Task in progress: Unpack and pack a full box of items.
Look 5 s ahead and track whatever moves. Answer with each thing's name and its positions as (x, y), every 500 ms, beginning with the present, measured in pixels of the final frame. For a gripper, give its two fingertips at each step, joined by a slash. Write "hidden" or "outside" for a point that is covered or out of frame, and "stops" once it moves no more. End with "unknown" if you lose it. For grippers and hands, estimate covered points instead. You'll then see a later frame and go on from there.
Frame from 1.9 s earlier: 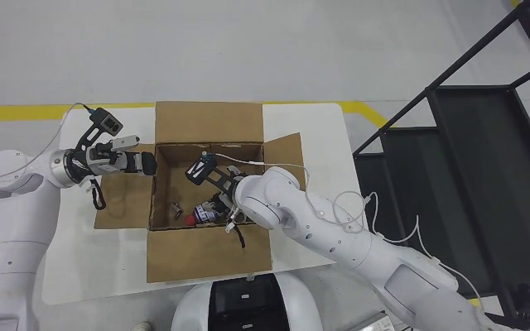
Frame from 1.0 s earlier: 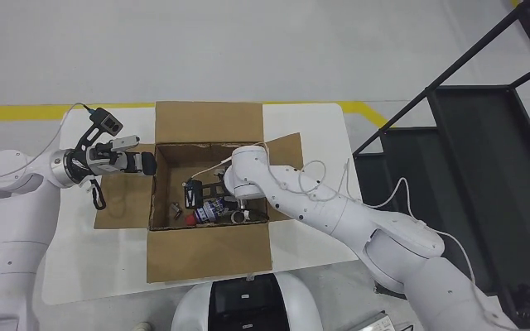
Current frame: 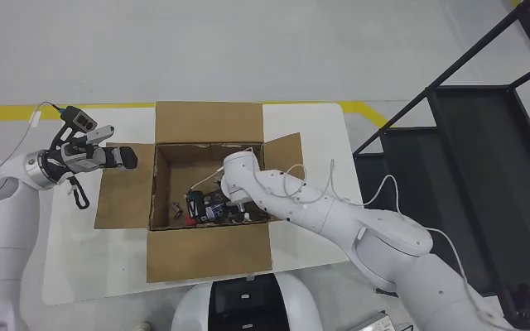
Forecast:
spray can with red cap: (208, 213) (208, 213) (207, 212) (201, 199) (202, 189) (207, 185) (207, 185) (207, 185) (272, 174) (336, 163) (335, 163)
robot's right gripper: (231, 220)/(221, 177) (229, 224)/(219, 182) (228, 223)/(218, 186) (216, 205)/(212, 181) (220, 207)/(220, 180) (222, 202)/(226, 172) (222, 202)/(226, 172) (222, 202)/(226, 172) (238, 189)/(247, 155) (315, 178)/(334, 151) (315, 178)/(334, 151)

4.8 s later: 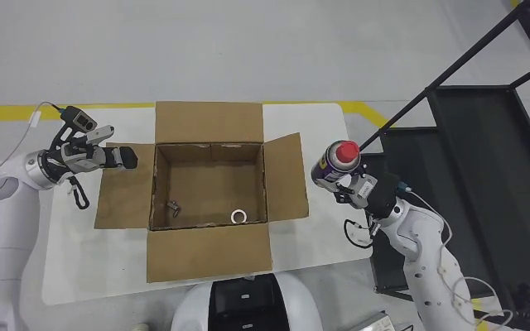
spray can with red cap: (335, 163) (335, 163) (335, 163) (337, 162) (345, 156) (341, 154) (337, 151) (335, 158) (332, 167) stops
robot's right gripper: (315, 178)/(334, 151) (315, 178)/(334, 151) (315, 178)/(334, 151) (315, 178)/(334, 151) (333, 165)/(354, 143) (326, 166)/(344, 154) (321, 160)/(339, 152) (317, 162)/(335, 155) (315, 173)/(341, 160) (334, 166)/(371, 144) (320, 177)/(360, 129)

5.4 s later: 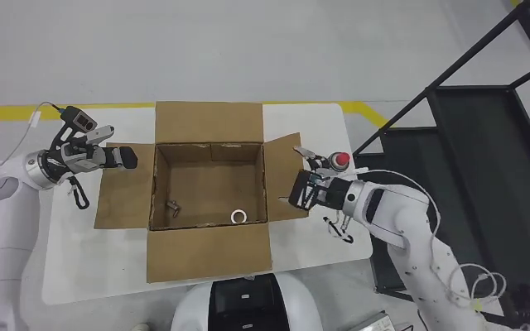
robot's right gripper: (277, 201)/(297, 145) (254, 209)/(268, 154) (254, 209)/(268, 154) (233, 210)/(236, 156) (227, 211)/(230, 160) (227, 211)/(230, 160) (227, 211)/(230, 160) (229, 215)/(231, 165) (232, 216)/(235, 175) (231, 217)/(232, 188) (232, 218)/(232, 196)

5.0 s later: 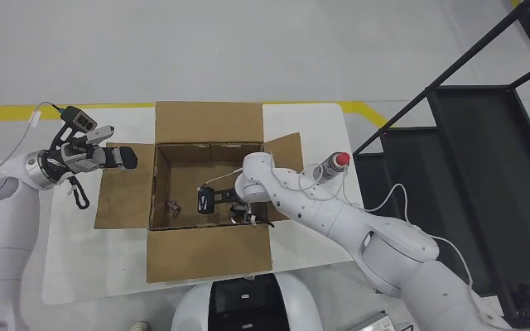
white tape ring: (238, 217) (238, 217) (237, 210) (235, 204) (234, 198) (224, 193) (221, 192) (222, 193) (226, 187) (248, 179) (293, 176)
robot's right gripper: (232, 218)/(232, 196) (238, 220)/(237, 202) (237, 215)/(236, 208) (235, 201)/(235, 201) (235, 191)/(235, 190) (223, 187)/(223, 186) (220, 185)/(221, 184) (223, 184)/(223, 184) (223, 184)/(223, 184) (250, 168)/(250, 168) (301, 165)/(301, 165)

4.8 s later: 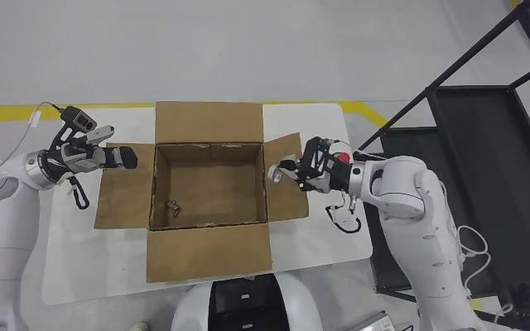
white tape ring: (275, 175) (321, 178) (328, 196) (330, 205) (327, 208) (325, 210) (325, 210) (325, 210) (325, 210) hidden hidden
robot's right gripper: (278, 168)/(279, 167) (327, 172)/(327, 172) (333, 190)/(333, 190) (333, 207)/(333, 206) (330, 207)/(330, 207) (319, 221)/(343, 193) (312, 224)/(335, 186) (308, 210)/(330, 161) (259, 198)/(279, 146) (258, 199)/(279, 148) (206, 209)/(213, 157)

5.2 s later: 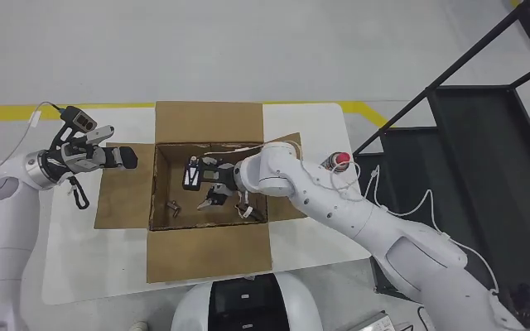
robot's left gripper: (140, 156)/(109, 128) (140, 156)/(109, 128) (140, 156)/(109, 128) (140, 156)/(109, 128) (115, 145)/(84, 115) (113, 142)/(71, 114) (102, 137)/(52, 111) (91, 135)/(42, 107) (95, 144)/(56, 114) (111, 147)/(87, 116) (111, 146)/(86, 116)
robot's right gripper: (199, 211)/(206, 161) (199, 215)/(204, 164) (186, 220)/(186, 173) (180, 218)/(183, 172) (180, 218)/(183, 172) (179, 226)/(182, 180) (177, 226)/(182, 181) (177, 216)/(180, 188) (180, 206)/(181, 195) (181, 215)/(185, 170) (185, 230)/(189, 185)

